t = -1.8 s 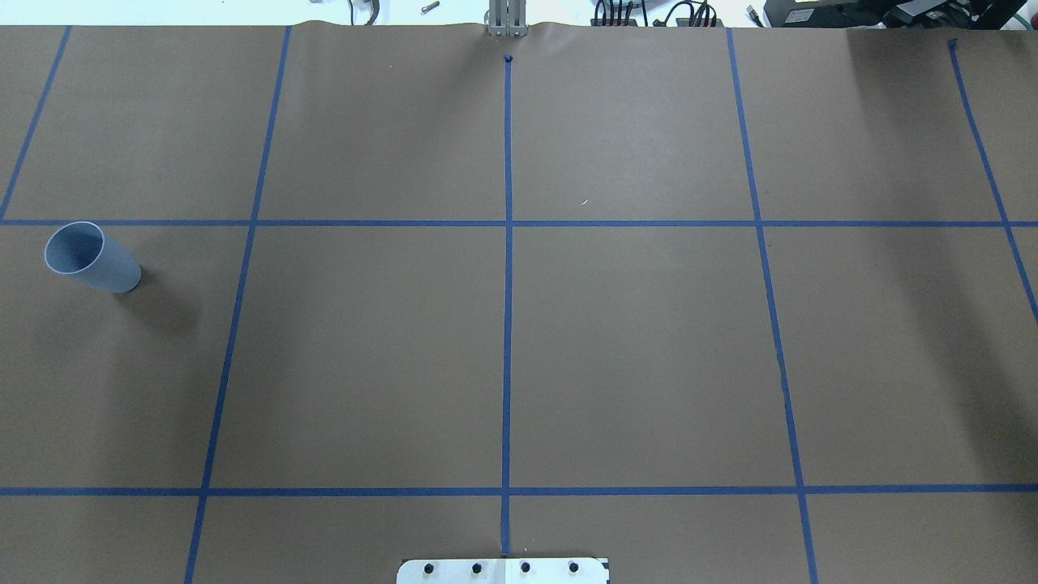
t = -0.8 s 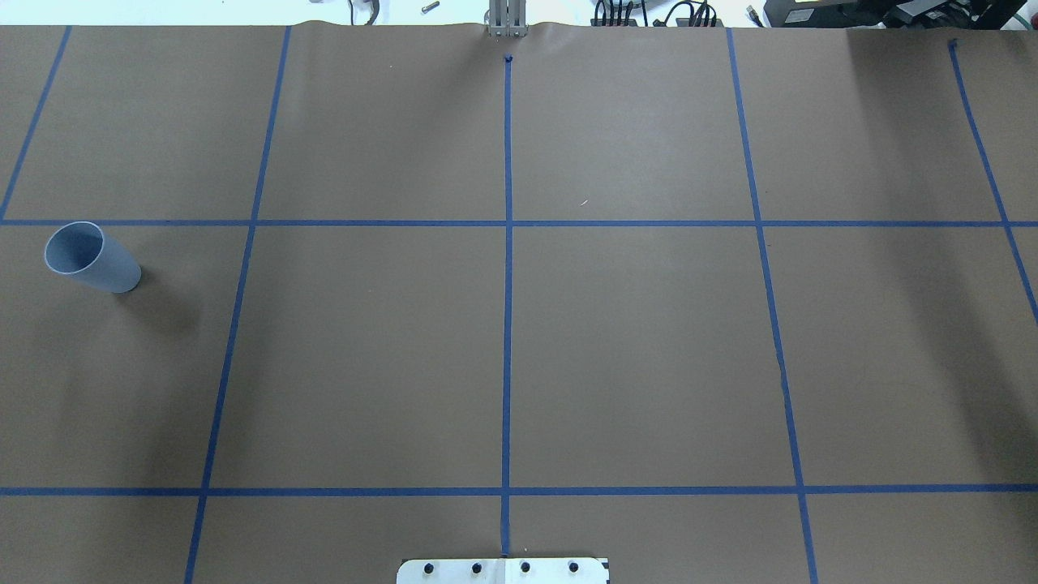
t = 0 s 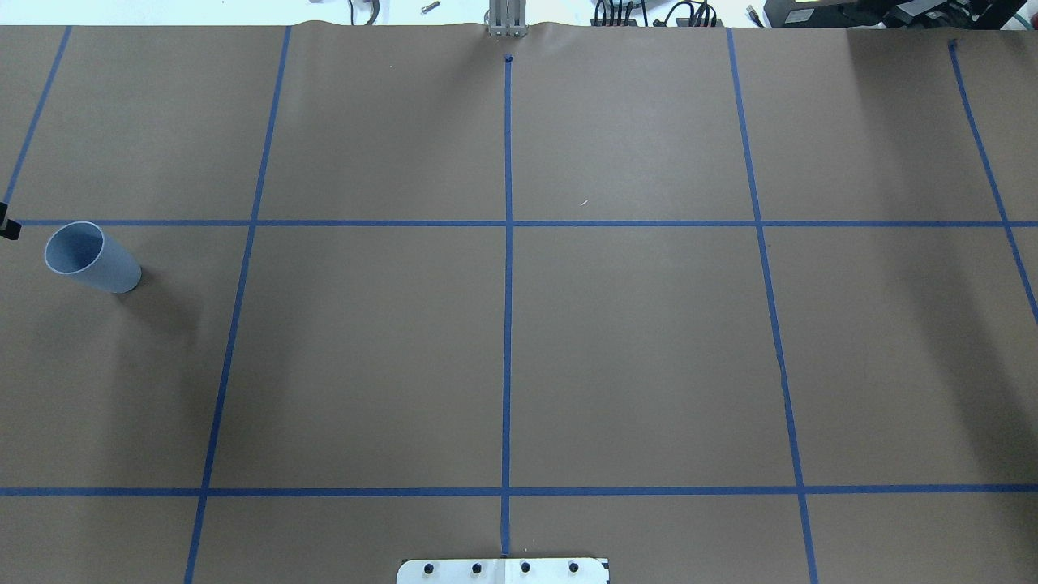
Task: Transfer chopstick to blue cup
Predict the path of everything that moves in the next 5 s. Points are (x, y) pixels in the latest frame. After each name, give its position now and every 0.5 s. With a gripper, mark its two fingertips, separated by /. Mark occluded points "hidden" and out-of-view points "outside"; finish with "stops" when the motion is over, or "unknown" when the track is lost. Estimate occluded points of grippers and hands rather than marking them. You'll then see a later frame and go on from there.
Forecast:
blue cup: (92, 258) (92, 258) (92, 258) (92, 258) (116, 251) (257, 220) (412, 240) (501, 288) (512, 309) stops
robot's left gripper: outside/(20, 234) (15, 234)/(77, 231) (24, 243)/(85, 240) (38, 255)/(95, 254) (86, 255)/(95, 254) (199, 208)/(202, 207) (406, 248)/(409, 247) (478, 292)/(481, 291) (484, 313)/(487, 313) (481, 318)/(492, 316) (435, 305)/(497, 293)

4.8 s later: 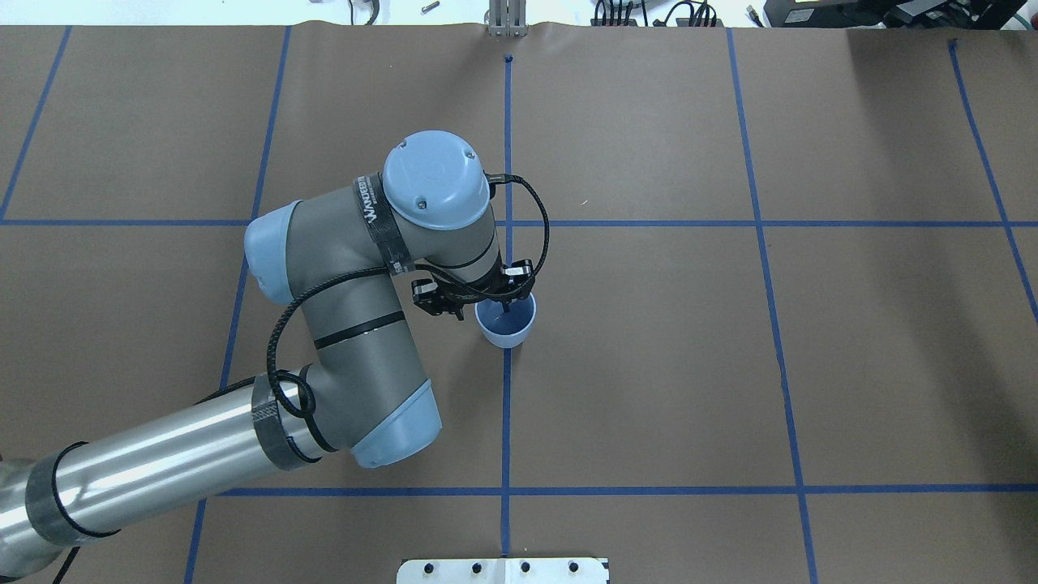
robot's left gripper: (467, 312)/(498, 306) (416, 303)/(482, 290) (408, 305)/(473, 292) (403, 307)/(468, 294) stops

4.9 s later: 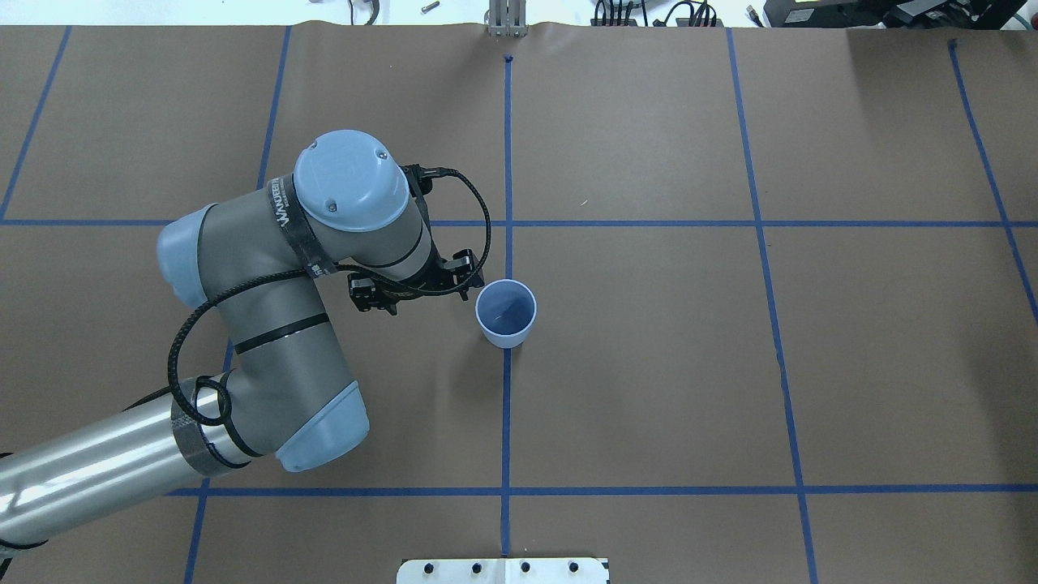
pink chopstick: hidden hidden hidden hidden hidden (835, 184) (652, 211) (588, 252) (546, 286) (538, 310) (535, 316)
robot's left gripper: (399, 306)/(463, 293) (399, 307)/(464, 294) (399, 306)/(463, 293) (393, 303)/(456, 290) (347, 283)/(411, 272) (249, 240)/(316, 236) (177, 219)/(244, 216) (171, 219)/(238, 216) (171, 219)/(238, 216) (171, 219)/(238, 216) (154, 208)/(222, 207)
robot's right gripper: outside outside outside outside outside (866, 160)/(873, 166) (625, 213)/(633, 219) (567, 254)/(575, 261) (552, 281)/(560, 286) (540, 272)/(573, 297) (653, 175)/(717, 230)

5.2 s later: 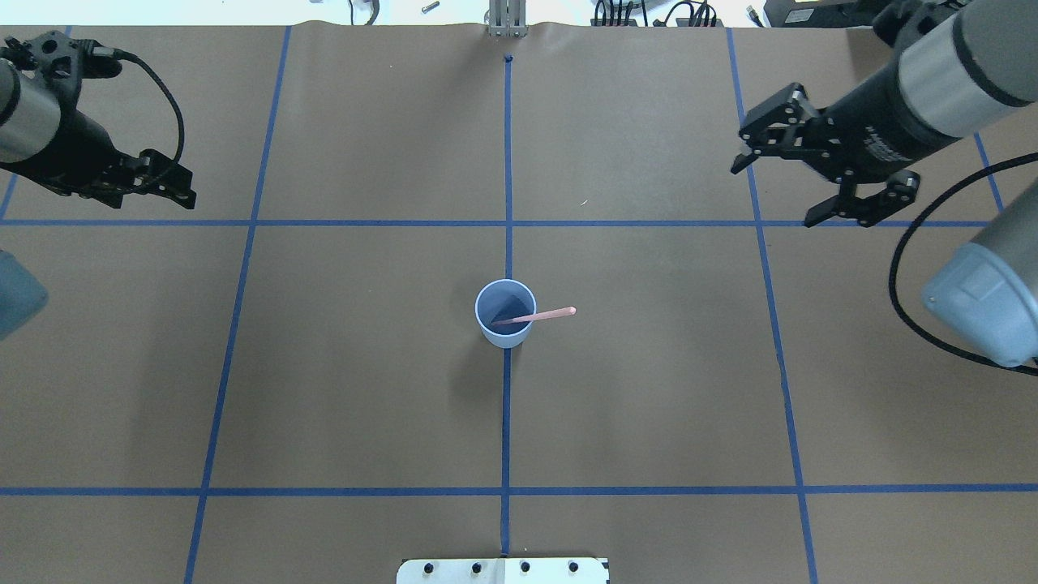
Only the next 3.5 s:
robot's left gripper: (121, 201)/(189, 202) (10, 178)/(76, 191) outside/(18, 200) outside outside outside outside outside
robot's right gripper: (743, 169)/(809, 216) (979, 197)/outside outside outside outside outside outside outside

